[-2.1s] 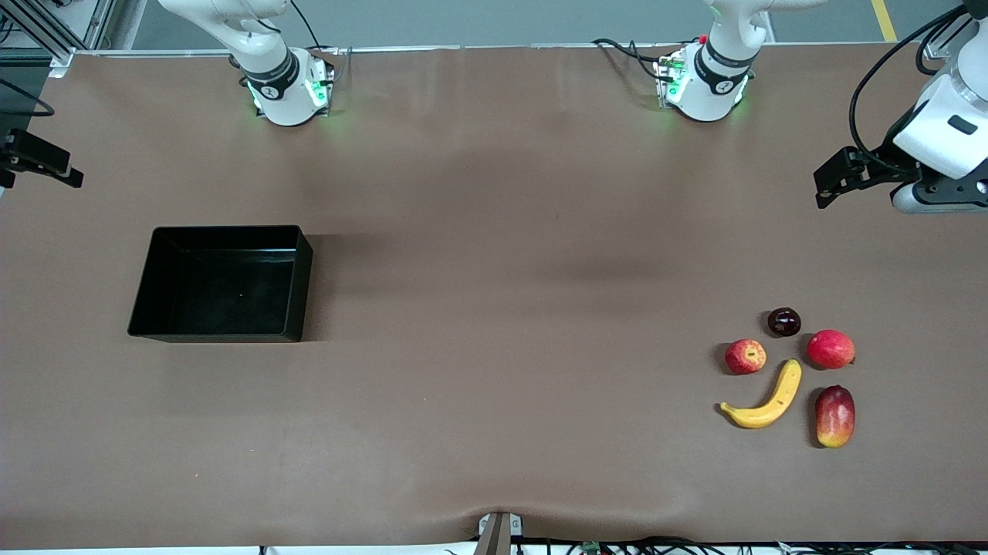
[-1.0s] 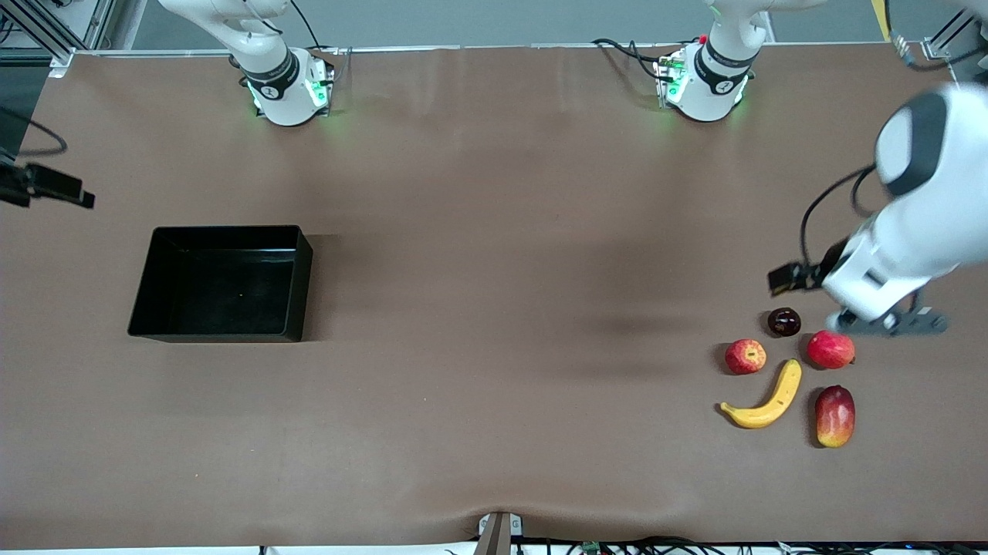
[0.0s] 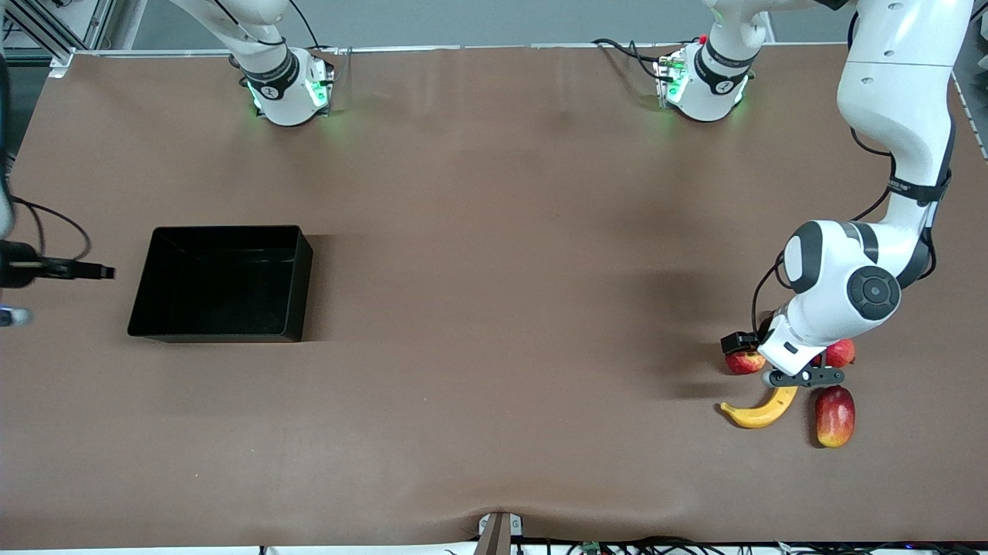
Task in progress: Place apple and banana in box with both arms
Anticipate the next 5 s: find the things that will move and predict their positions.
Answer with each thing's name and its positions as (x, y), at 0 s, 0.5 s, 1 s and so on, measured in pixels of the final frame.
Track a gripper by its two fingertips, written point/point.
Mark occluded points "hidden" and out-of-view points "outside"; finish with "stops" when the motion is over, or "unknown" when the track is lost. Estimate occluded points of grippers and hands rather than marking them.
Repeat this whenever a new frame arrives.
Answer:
black box: (221, 284) (221, 284) (221, 284) (235, 277) (298, 268) (406, 271) (514, 274) (534, 277) (542, 279) stops
red apple: (746, 356) (746, 356) (744, 357) (735, 358) (726, 356) (726, 350) (726, 343) (669, 320) (607, 296) hidden hidden
robot's left gripper: (727, 352)/(769, 350) (731, 356)/(773, 352) (730, 361)/(757, 358) (728, 367)/(756, 365) (704, 358)/(734, 355) (711, 349)/(741, 345) (713, 349)/(744, 344) (672, 334)/(701, 327) (589, 296)/(618, 289) (560, 260)/(587, 254) (564, 266)/(590, 260)
robot's right gripper: (72, 270)/(112, 273) (127, 286)/(160, 288) (151, 285)/(155, 286) (151, 271)/(153, 271) (220, 265)/(223, 265) (338, 270)/(340, 270) (444, 273)/(446, 273) (455, 280)/(474, 281) (325, 275)/(373, 283) (215, 258)/(265, 272) (124, 222)/(179, 235)

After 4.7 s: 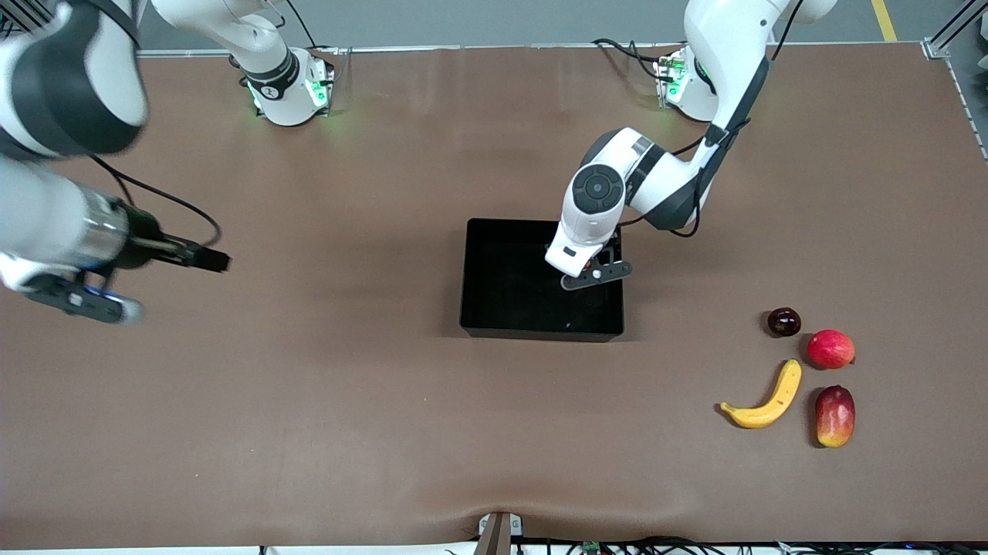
yellow banana: (767, 398) (767, 398) (767, 398) (767, 398) (767, 398) (767, 398) (765, 404) (736, 384) (620, 330) (529, 290) (514, 281)
robot's left gripper: (563, 260)/(590, 254) (563, 268)/(590, 261) (571, 285)/(615, 273) (662, 314)/(713, 304) (742, 361)/(793, 370) (755, 396)/(799, 421) (759, 411)/(782, 426) (744, 402)/(761, 412) (631, 346)/(651, 350) (517, 289)/(535, 290) (508, 283)/(525, 283)
robot's right gripper: (174, 248)/(226, 263) (83, 212)/(140, 217) (91, 214)/(147, 210) (71, 201)/(131, 197) (57, 196)/(117, 194) stops

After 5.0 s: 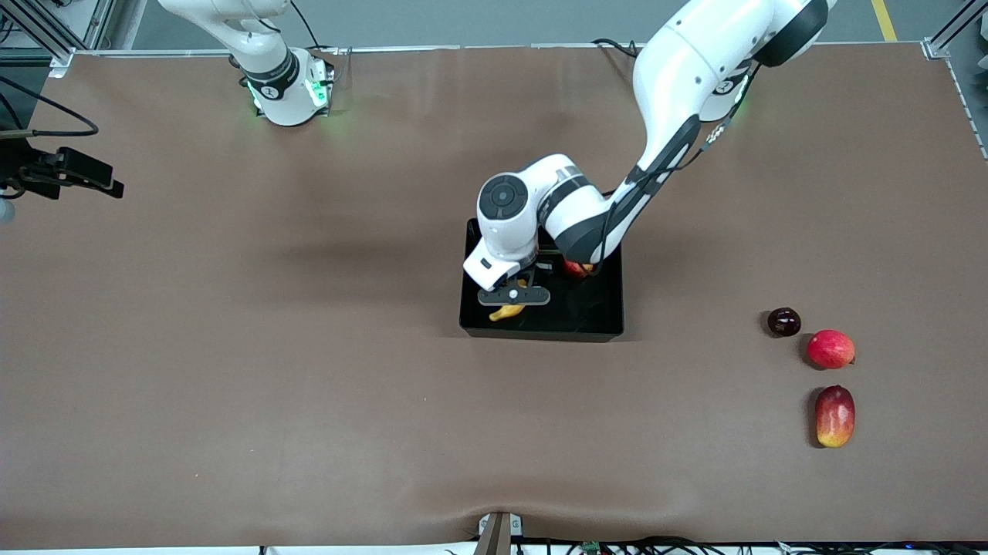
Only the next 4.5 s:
robot's left gripper: (510, 284)/(526, 284) (514, 289)/(532, 289) (522, 311)/(568, 308) (643, 306)/(703, 297) (760, 262)/(828, 256) (830, 205)/(901, 204) (827, 199)/(897, 198) (817, 198)/(886, 198) stops

